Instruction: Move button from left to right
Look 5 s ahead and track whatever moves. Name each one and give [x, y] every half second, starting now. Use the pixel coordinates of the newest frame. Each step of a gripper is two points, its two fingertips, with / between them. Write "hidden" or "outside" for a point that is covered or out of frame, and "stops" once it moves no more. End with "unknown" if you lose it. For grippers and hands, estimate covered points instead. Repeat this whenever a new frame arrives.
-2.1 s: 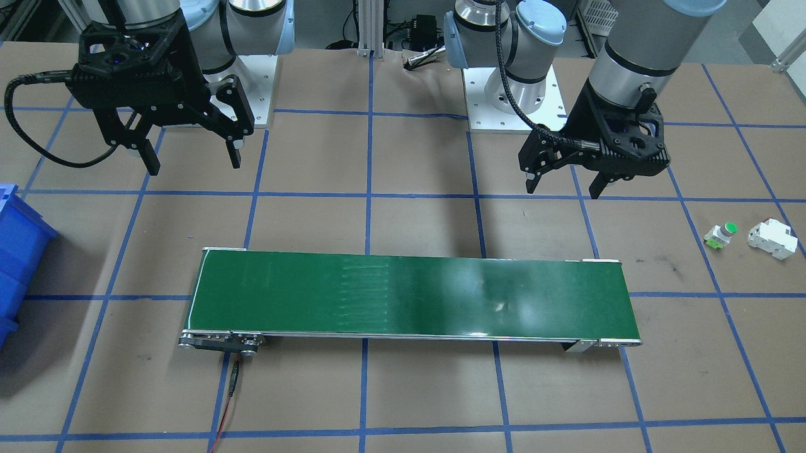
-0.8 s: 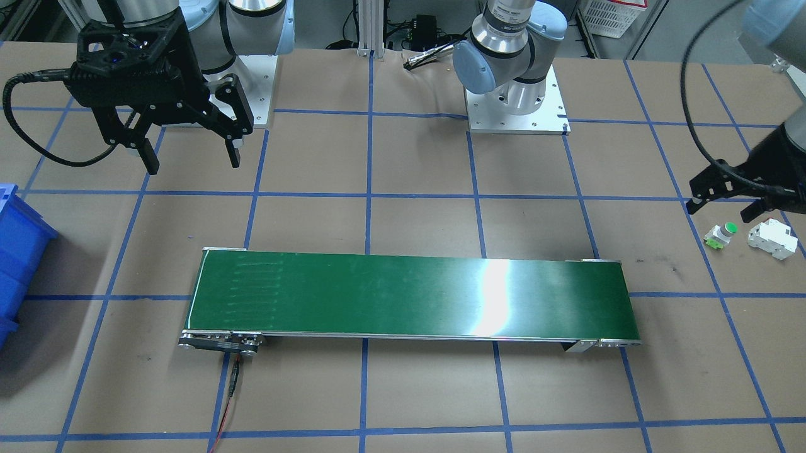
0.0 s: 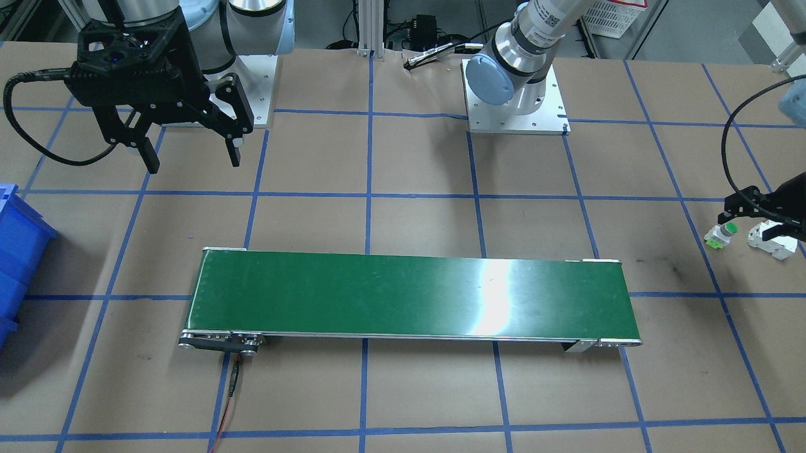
green push button with white body: [720, 235] [720, 235] [722, 234] [728, 229] [734, 223] [737, 218] [726, 217] [674, 243] [631, 266] [614, 279] [595, 292]
right gripper: [720, 223]/[764, 238] [714, 227]/[744, 240] [711, 229]/[732, 240] [717, 224]/[738, 235] [723, 218]/[743, 230] [725, 213]/[746, 224] [712, 212]/[736, 223] [660, 238]/[683, 248] [618, 259]/[640, 270] [606, 270]/[624, 281] [595, 278]/[611, 289]

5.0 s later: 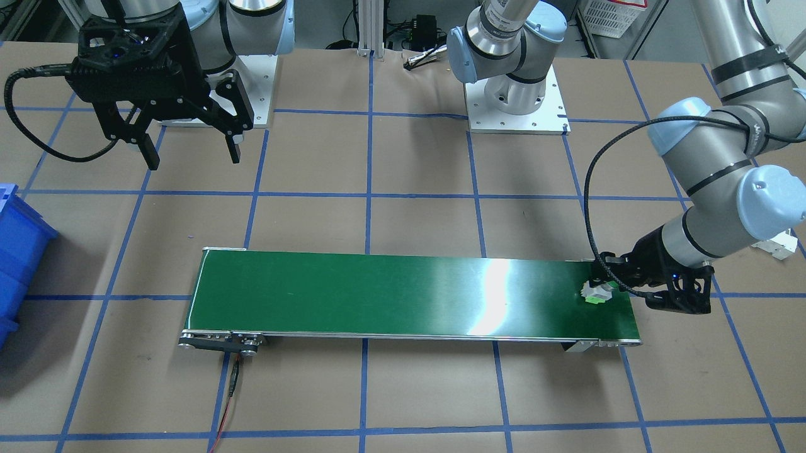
green push button with white body: [598, 292] [553, 290] [507, 288] [465, 287] [425, 285] [390, 284] [339, 283] [294, 282] [260, 282] [219, 287] [178, 294]
left gripper: [154, 169]/[237, 161] [154, 171]/[237, 164] [157, 177]/[237, 170] [184, 233]/[247, 227] [213, 269]/[255, 271] [245, 272]/[260, 294] [271, 266]/[279, 285] [280, 263]/[284, 279] [269, 267]/[272, 282] [232, 273]/[234, 288] [189, 278]/[190, 294]
right gripper: [594, 281]/[609, 292] [596, 238]/[635, 246] [598, 198]/[660, 203] [603, 198]/[664, 203] stops

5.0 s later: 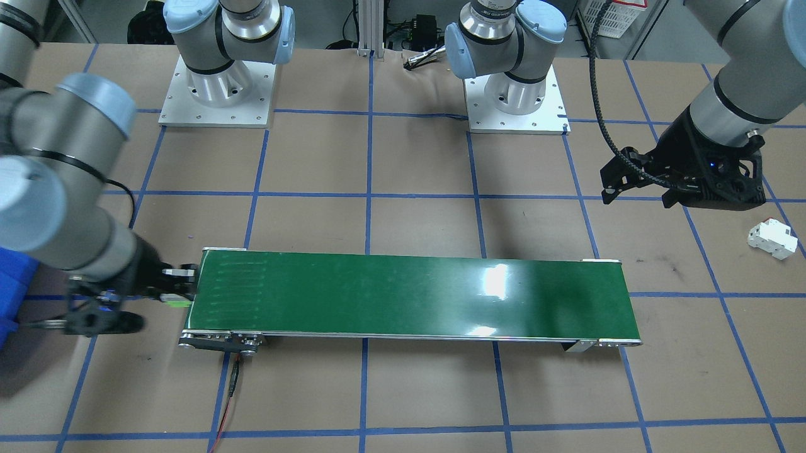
left gripper: [189, 278]/[190, 294] outside outside outside outside outside outside outside outside outside [147, 179]/[222, 179]
right gripper: [606, 203]/[666, 208] [605, 202]/[665, 207] [605, 200]/[666, 205] [606, 199]/[666, 204] [605, 197]/[666, 202] [605, 196]/[665, 200] [604, 195]/[665, 199] [604, 195]/[663, 198] [599, 195]/[659, 197] [589, 194]/[650, 197] [583, 194]/[645, 196]

